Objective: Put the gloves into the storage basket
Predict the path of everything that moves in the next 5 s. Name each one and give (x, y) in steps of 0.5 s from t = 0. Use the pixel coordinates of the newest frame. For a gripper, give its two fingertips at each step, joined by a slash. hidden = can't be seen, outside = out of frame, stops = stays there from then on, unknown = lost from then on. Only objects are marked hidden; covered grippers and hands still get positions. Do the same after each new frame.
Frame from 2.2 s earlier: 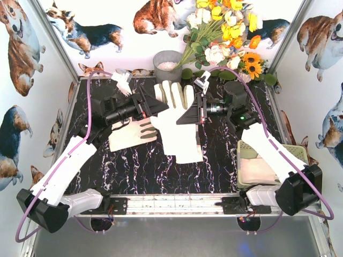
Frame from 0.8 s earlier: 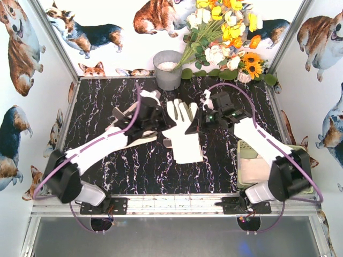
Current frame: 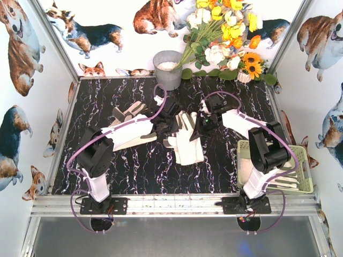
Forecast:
right gripper: (189, 140)/(191, 141) (187, 139)/(189, 140) (186, 139)/(187, 139) (185, 139)/(186, 140) (185, 140)/(186, 141) (186, 141)/(187, 142) (186, 141)/(188, 142) (186, 141)/(188, 142) (188, 138)/(191, 139) (193, 140)/(199, 140) (195, 140)/(204, 141)

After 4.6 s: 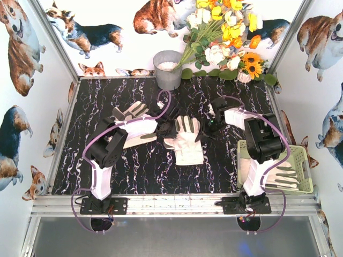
white work glove with olive finger sides: (186, 141) (188, 142) (188, 142) (188, 143) (187, 144) (185, 142) (186, 133) (185, 125) (184, 120) (183, 117) (182, 117)
white work glove with grey thumb: (186, 140) (188, 142) (188, 142) (188, 143) (186, 143) (185, 142) (186, 134) (185, 126) (184, 121) (183, 119) (182, 118)
left gripper: (177, 133)/(174, 139) (181, 129)/(175, 135) (184, 133)/(177, 138) (182, 141)/(178, 144) (182, 142)/(178, 145) (180, 140)/(177, 141) (177, 129)/(174, 132) (176, 120)/(173, 123) (180, 115)/(178, 117) stops
right gripper: (195, 141)/(200, 140) (195, 139)/(204, 141) (197, 136)/(208, 141) (193, 134)/(204, 140) (189, 138)/(198, 140) (189, 141)/(191, 141) (189, 132)/(191, 133) (188, 123)/(190, 124) (188, 118)/(190, 119) (188, 114)/(190, 116) (188, 112)/(190, 114)

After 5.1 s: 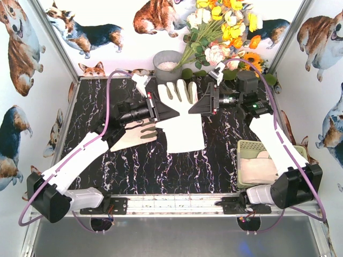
white work glove with olive finger sides: (182, 117) (182, 110) (183, 109) (187, 110) (218, 116) (255, 126) (275, 135) (276, 144) (272, 140) (269, 147) (267, 154)
white work glove with grey thumb: (182, 118) (182, 111) (183, 110) (186, 111) (216, 117) (256, 128) (275, 137) (276, 146) (272, 142) (269, 149) (267, 155)
left gripper: (180, 114)/(178, 116) (180, 108)/(179, 109) (181, 106)/(180, 108) (180, 107)/(177, 112) (173, 105)/(167, 117) (163, 105)/(157, 116) (146, 104)/(142, 112) (147, 105)/(142, 112) (146, 105)/(142, 112) (147, 106)/(141, 113) (147, 108)/(141, 115)
right gripper: (188, 112)/(190, 114) (188, 110)/(189, 111) (185, 106)/(187, 107) (187, 109)/(188, 110) (216, 114)/(217, 116) (250, 124)/(251, 126) (267, 131)/(268, 134) (269, 142)/(270, 145) (265, 141)/(267, 144) (262, 149)/(264, 151) (260, 157)/(262, 159)

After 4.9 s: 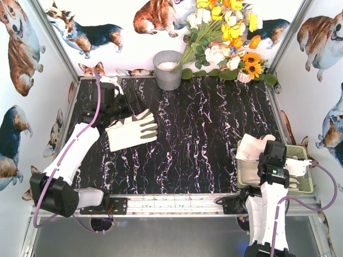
white work glove with olive finger sides: (267, 153) (267, 158) (267, 160) (268, 162) (268, 164) (271, 167) (271, 168) (271, 168) stops
white work glove with grey thumb: (267, 154) (267, 159) (267, 161) (268, 164) (268, 165) (271, 168) (271, 169) (271, 169) stops
left gripper: (147, 108)/(141, 115) (147, 109)/(141, 115) (146, 110)/(140, 116) (146, 110)/(140, 116) (145, 110)/(139, 116) (145, 111)/(139, 117) (144, 111)/(138, 117) (144, 111)/(138, 117) stops
right gripper: (260, 156)/(262, 158) (258, 160)/(260, 162) (257, 161)/(259, 163) (259, 162)/(260, 164) (261, 163)/(263, 165) (266, 168)/(268, 170) (265, 170)/(268, 173) (263, 167)/(269, 172) (265, 157)/(275, 169) (257, 152)/(268, 164) (247, 147)/(257, 157)

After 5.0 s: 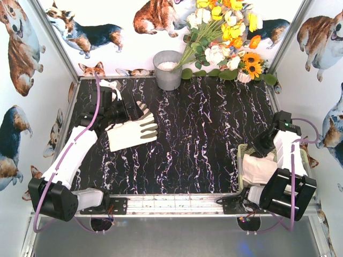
left gripper: (144, 114)/(137, 119) (144, 114)/(137, 119) (144, 115)/(137, 120) (144, 116)/(137, 121) (144, 116)/(137, 121) (144, 118)/(137, 123) (143, 121)/(136, 125) (142, 121)/(135, 125) (141, 120)/(134, 125) (141, 119)/(134, 124) (137, 116)/(130, 121)
right gripper: (247, 147)/(257, 157) (243, 159)/(250, 165) (243, 167)/(251, 174) (245, 167)/(253, 173) (242, 170)/(248, 177) (243, 175)/(249, 180) (249, 156)/(256, 162) (244, 151)/(250, 157) (244, 159)/(250, 164) (244, 159)/(252, 165) (249, 144)/(260, 155)

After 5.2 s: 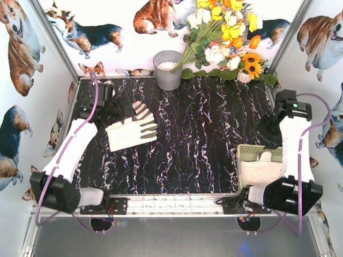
white work glove with olive finger sides: (132, 133) (132, 133) (132, 134) (136, 137) (143, 142) (143, 142) (143, 142) (144, 142) stops
white work glove with grey thumb: (129, 122) (129, 122) (130, 123) (133, 126) (138, 132) (138, 132) (138, 132) (139, 132) stops
left gripper: (135, 114)/(126, 119) (121, 109)/(111, 117) (119, 109)/(111, 115) (122, 116)/(114, 121) (128, 127)/(119, 132) (133, 123)/(126, 128) (138, 126)/(131, 133) (137, 126)/(130, 132) (137, 125)/(128, 130) (139, 125)/(129, 130) (146, 127)/(136, 133)
right gripper: (254, 130)/(266, 147) (236, 121)/(254, 133) (232, 119)/(249, 131) (230, 119)/(247, 131) (229, 123)/(246, 134) (228, 123)/(246, 133) (228, 122)/(245, 133) (225, 123)/(242, 134) (222, 125)/(239, 135) (220, 127)/(237, 136) (220, 127)/(237, 136)

